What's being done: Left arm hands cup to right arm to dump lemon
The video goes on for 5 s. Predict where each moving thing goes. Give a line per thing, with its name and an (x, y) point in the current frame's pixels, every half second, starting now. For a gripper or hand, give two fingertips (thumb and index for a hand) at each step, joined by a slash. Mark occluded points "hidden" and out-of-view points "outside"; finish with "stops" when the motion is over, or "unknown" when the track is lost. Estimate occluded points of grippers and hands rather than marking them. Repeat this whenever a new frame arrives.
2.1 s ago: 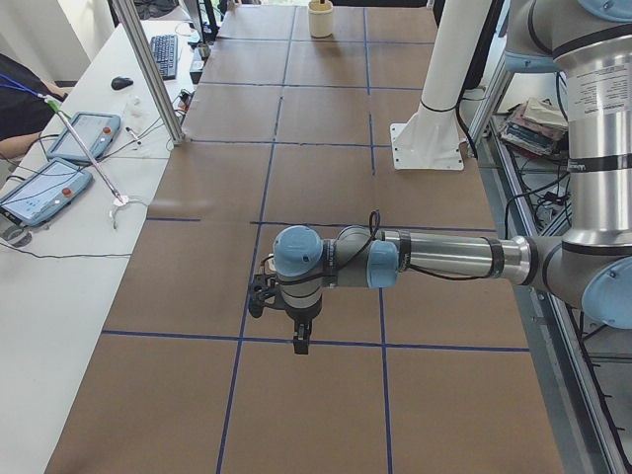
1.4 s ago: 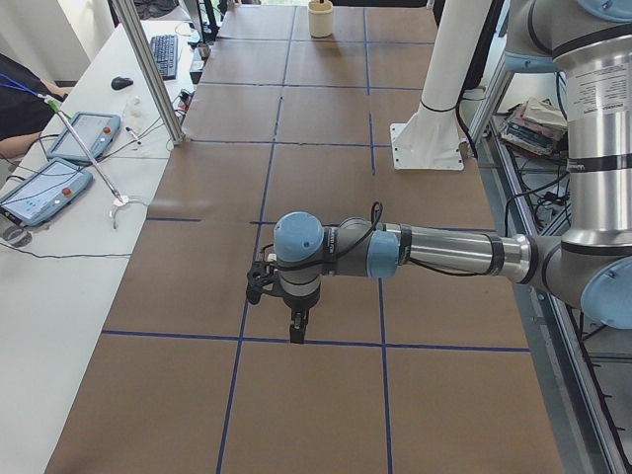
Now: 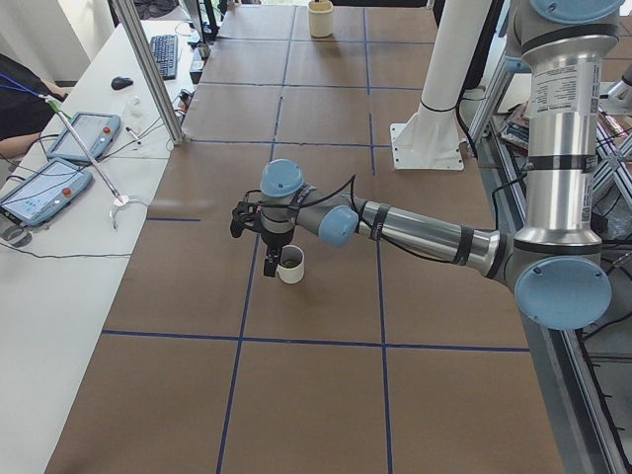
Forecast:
white mug: (289, 265) (289, 265) (289, 265) (289, 265) (283, 250) (275, 227) (263, 178) (271, 152) (278, 127) (287, 112) (296, 105)
robot's left gripper: (271, 275)/(278, 247) (280, 274)/(283, 254) (284, 277)/(287, 257) (287, 275)/(289, 263) (288, 266)/(288, 265) (274, 234)/(274, 233) (269, 181)/(269, 180) (278, 140)/(277, 139) (287, 121)/(287, 120) (297, 110)/(296, 109) (307, 105)/(307, 104)
robot's right gripper: (318, 4)/outside (318, 4)/outside (318, 4)/outside (318, 4)/outside (317, 4)/outside (310, 2)/outside (298, 16)/(285, 8) (288, 49)/(274, 42) (306, 87)/(289, 75) (321, 98)/(305, 83) (325, 100)/(308, 85)

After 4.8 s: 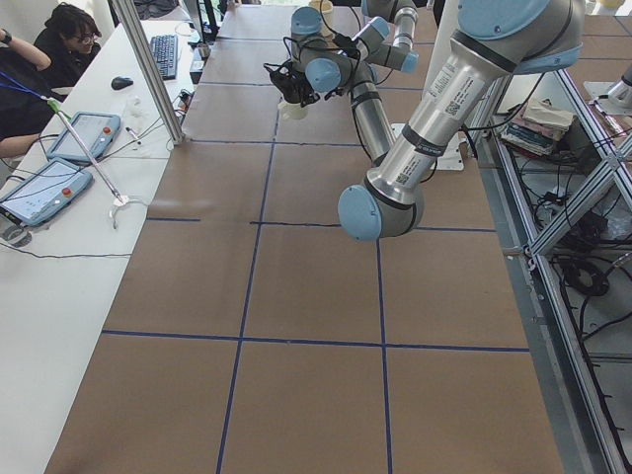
white mug: (292, 108) (302, 102) (308, 97) (312, 94) (314, 93) hidden hidden hidden hidden (281, 14) (294, 11)
bystander's hand: outside (67, 89)/(71, 96) (67, 89)/(71, 95) (68, 87)/(71, 93) (71, 76)/(76, 82) (68, 81)/(72, 88) (65, 86)/(69, 93) (64, 87)/(68, 94) (64, 87)/(68, 94) (64, 88)/(67, 95) outside
robot's left gripper: (303, 107)/(303, 106) (312, 102)/(311, 101) (319, 96)/(319, 96) (323, 92)/(323, 92) (326, 90)/(325, 88) (333, 103)/(325, 82) (320, 135)/(317, 113) (301, 187)/(308, 166) (300, 222)/(308, 199) (299, 222)/(303, 198) (297, 218)/(301, 194)
robot's right gripper: (325, 100)/(308, 84) (325, 100)/(308, 85) (325, 100)/(308, 84) (325, 99)/(308, 84) (329, 99)/(313, 86) (335, 102)/(319, 90) (327, 96)/(312, 85) (298, 81)/(288, 69) (273, 57)/(266, 47) (279, 29)/(274, 22) (306, 10)/(301, 7)

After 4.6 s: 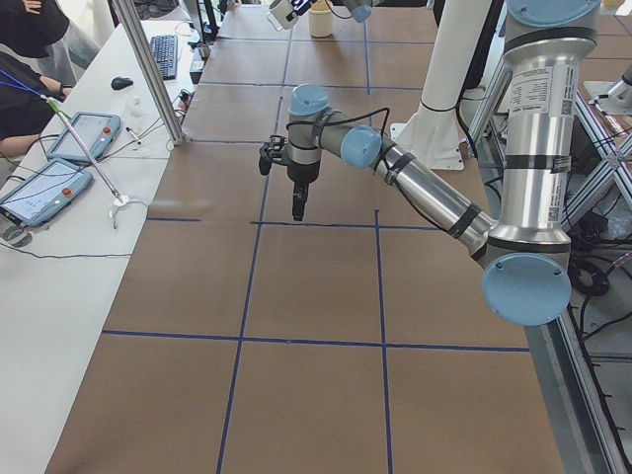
white mug: (281, 14) (299, 9) (317, 5) (332, 1) hidden hidden hidden hidden hidden hidden hidden
robot's left gripper: (298, 220)/(302, 196) (297, 218)/(301, 194) (297, 217)/(300, 193) (295, 214)/(299, 191) (293, 210)/(297, 186) stops
robot's right gripper: (287, 22)/(281, 17) (312, 7)/(307, 5) (328, 1)/(323, 3) outside/(332, 2) outside outside outside outside outside outside outside

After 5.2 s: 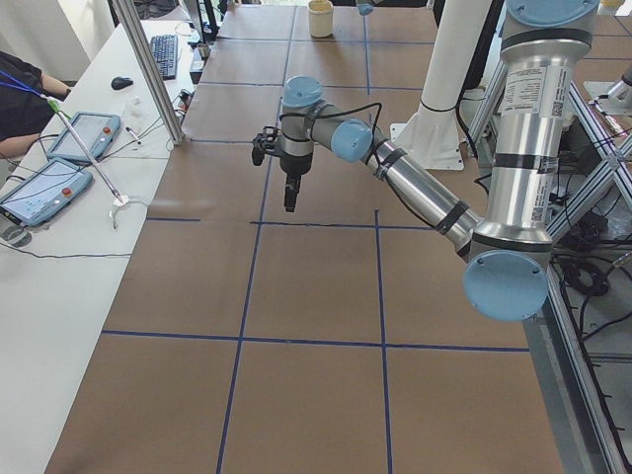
white mug: hidden hidden hidden (272, 19) hidden hidden hidden (288, 106) stops
robot's left gripper: (290, 211)/(294, 187) (290, 213)/(294, 189) (287, 212)/(292, 188) (287, 206)/(293, 183) (283, 192)/(288, 169) (273, 162)/(276, 140) (285, 130)/(283, 109) (288, 120)/(286, 101) (294, 118)/(291, 100) (298, 116)/(295, 101) (297, 118)/(295, 108)
robot's right gripper: outside outside outside (277, 25)/(272, 19) (271, 67)/(262, 53) (280, 100)/(271, 85) (284, 113)/(277, 97) (295, 119)/(288, 102) stops

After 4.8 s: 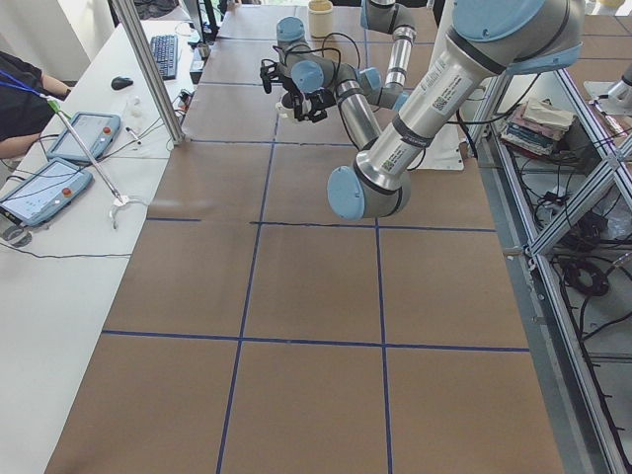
white mug: (289, 107) (290, 108) (290, 110) (289, 111) (282, 116) (272, 129) (282, 160) (291, 191) (300, 220) (299, 238) (298, 256)
robot's left gripper: (298, 119)/(294, 104) (296, 117)/(294, 111) (295, 116)/(294, 113) (293, 117)/(293, 116) (288, 119)/(287, 118) (270, 133)/(269, 132) (267, 167)/(267, 165) (285, 198)/(285, 196) (300, 228)/(300, 227) (296, 254)/(296, 252) (295, 269)/(295, 267)
robot's right gripper: (298, 120)/(291, 103) (298, 119)/(291, 103) (298, 119)/(291, 102) (300, 120)/(292, 102) (302, 121)/(294, 103) (304, 118)/(297, 100) (301, 107)/(293, 90) (274, 98)/(267, 84) (254, 73)/(251, 60) (252, 43)/(250, 33) (255, 26)/(250, 17)

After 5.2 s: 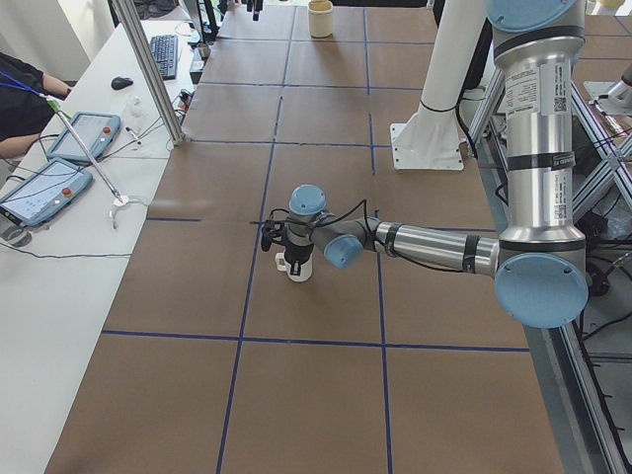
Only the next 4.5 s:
robot's left gripper: (294, 272)/(295, 269) (278, 283)/(283, 261) (253, 292)/(263, 262) (253, 305)/(264, 273) (258, 314)/(270, 282) (274, 326)/(284, 293) (282, 325)/(295, 293) (292, 335)/(305, 302) stops
robot's right gripper: (257, 23)/(251, 14) (260, 18)/(254, 11) (263, 16)/(258, 9) (270, 20)/(264, 12) (278, 15)/(273, 7) (306, 6)/outside (322, 7)/outside stops

